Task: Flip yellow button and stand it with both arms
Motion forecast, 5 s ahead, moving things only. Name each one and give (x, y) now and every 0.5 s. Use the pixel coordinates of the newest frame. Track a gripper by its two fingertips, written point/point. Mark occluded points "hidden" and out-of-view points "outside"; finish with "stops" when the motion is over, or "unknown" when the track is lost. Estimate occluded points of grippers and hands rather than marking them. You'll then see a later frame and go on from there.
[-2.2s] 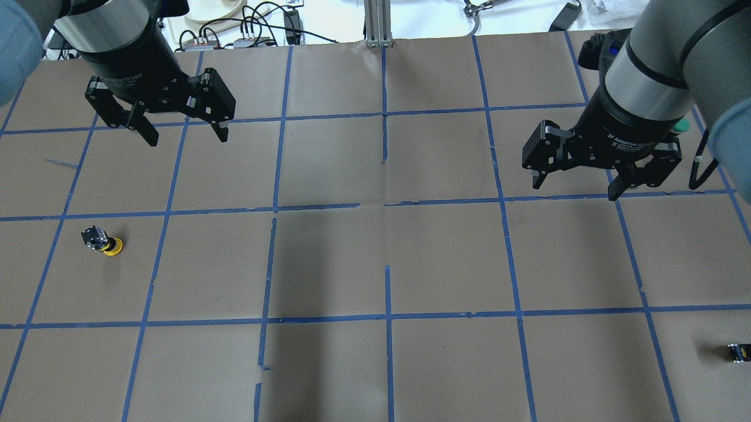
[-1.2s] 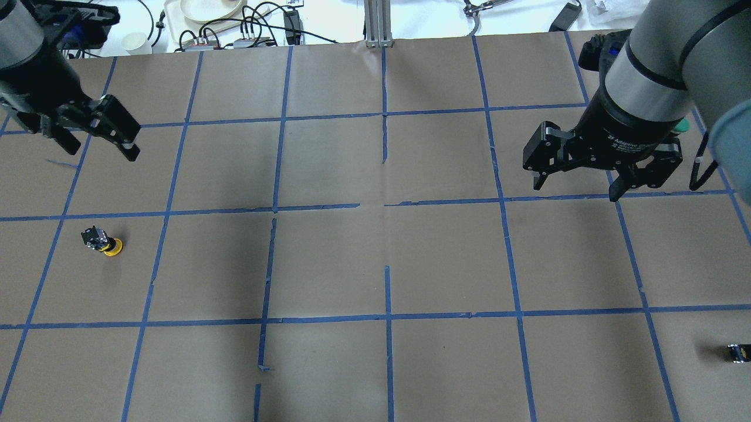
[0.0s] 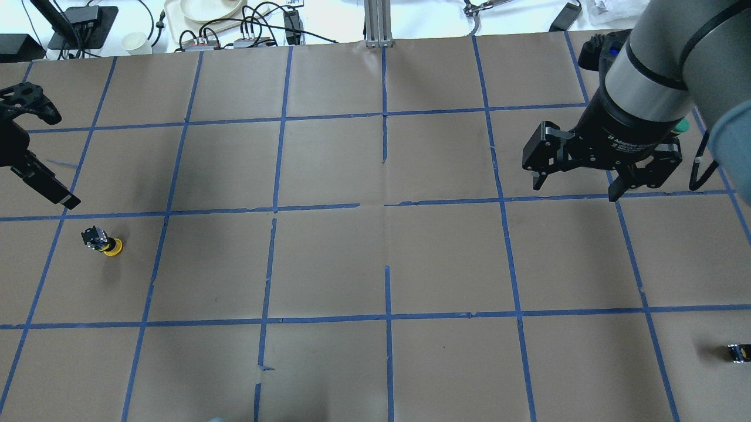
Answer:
yellow push button: (102, 241) (102, 241) (102, 241) (102, 241) (102, 241) (102, 241) (98, 234) (133, 213) (187, 187) (271, 138) (353, 73)
robot's left gripper: (50, 179)/(75, 203) (69, 190)/(76, 223) (85, 209)/(93, 244) (92, 223)/(103, 255) (93, 222)/(104, 253) (95, 226)/(103, 248) (95, 226)/(100, 240) (104, 201)/(110, 216) (170, 181)/(177, 186) (264, 139)/(270, 127) (352, 77)/(353, 50)
robot's right gripper: (540, 185)/(609, 196) (540, 187)/(609, 198) (539, 195)/(608, 205) (539, 196)/(608, 206) (538, 196)/(607, 206) (539, 195)/(607, 205) (539, 194)/(608, 204) (539, 193)/(607, 205) (519, 159)/(575, 195) (489, 93)/(518, 157) (461, 43)/(470, 121)

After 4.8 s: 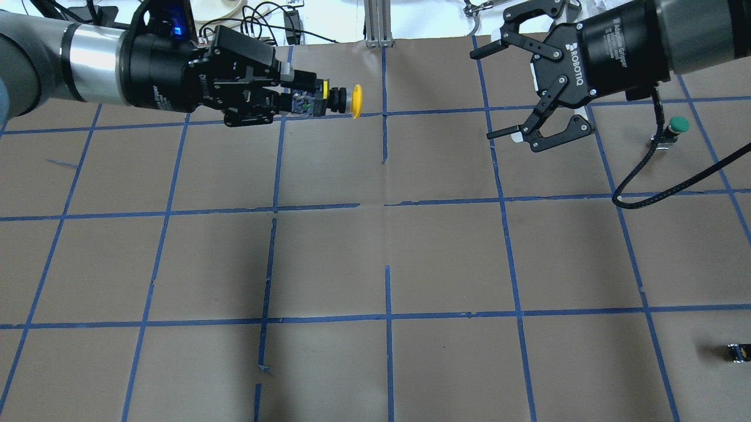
yellow push button: (326, 100) (374, 53) (379, 44) (380, 40) (380, 39) (380, 39) (380, 33) (399, 25) (455, 65) (514, 109) (581, 162)
robot's left gripper: (315, 105)/(319, 84) (366, 60)/(366, 30) (370, 52)/(369, 21) (370, 51)/(369, 20) (370, 50)/(369, 19) (370, 50)/(369, 19) (370, 53)/(369, 18) (360, 69)/outside (345, 99)/(358, 39) (294, 140)/(332, 112) (249, 148)/(298, 137)
robot's right gripper: (471, 64)/(488, 136) (456, 28)/(460, 110) outside/(448, 86) (424, 3)/(426, 88) outside/(399, 78) (391, 3)/(393, 74) (385, 19)/(386, 56) (408, 10)/(408, 42) (475, 23)/(476, 53) (513, 105)/(524, 125) (579, 167)/(597, 172)

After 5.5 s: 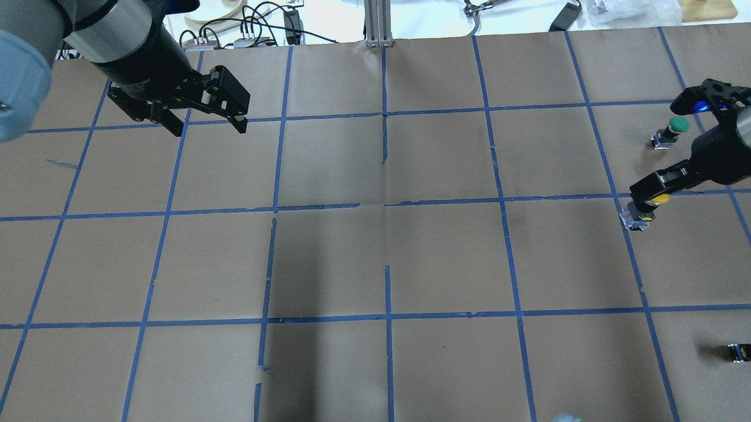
yellow push button: (643, 211) (675, 216) (706, 221) (711, 223) (706, 222) stops
robot's left gripper: (185, 132)/(243, 129) (155, 140)/(216, 143) (150, 147)/(212, 150) stops
robot's right gripper: (635, 199)/(650, 195) (680, 212)/(689, 200) (713, 226)/(716, 211) (708, 224)/(711, 209) (706, 226)/(708, 210) (708, 234)/(712, 203) (716, 231)/(724, 194) (748, 210)/outside (724, 185)/outside (660, 166)/(724, 174) (583, 155)/(651, 173)

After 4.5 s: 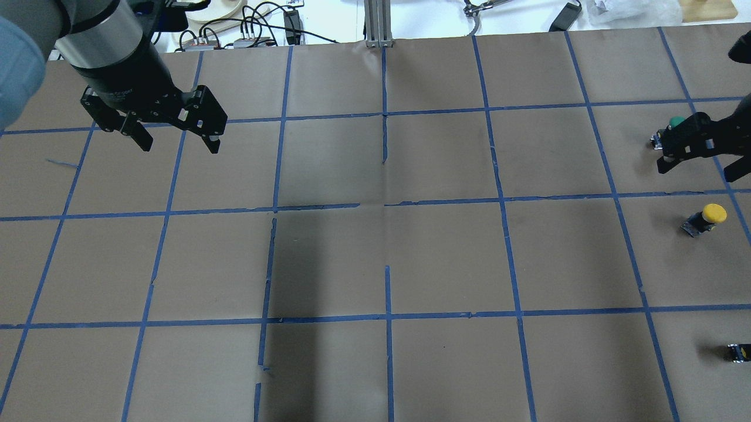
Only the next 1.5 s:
robot's right gripper: (664, 167)/(728, 174) (587, 156)/(655, 173) (557, 170)/(628, 185) (539, 182)/(609, 192)

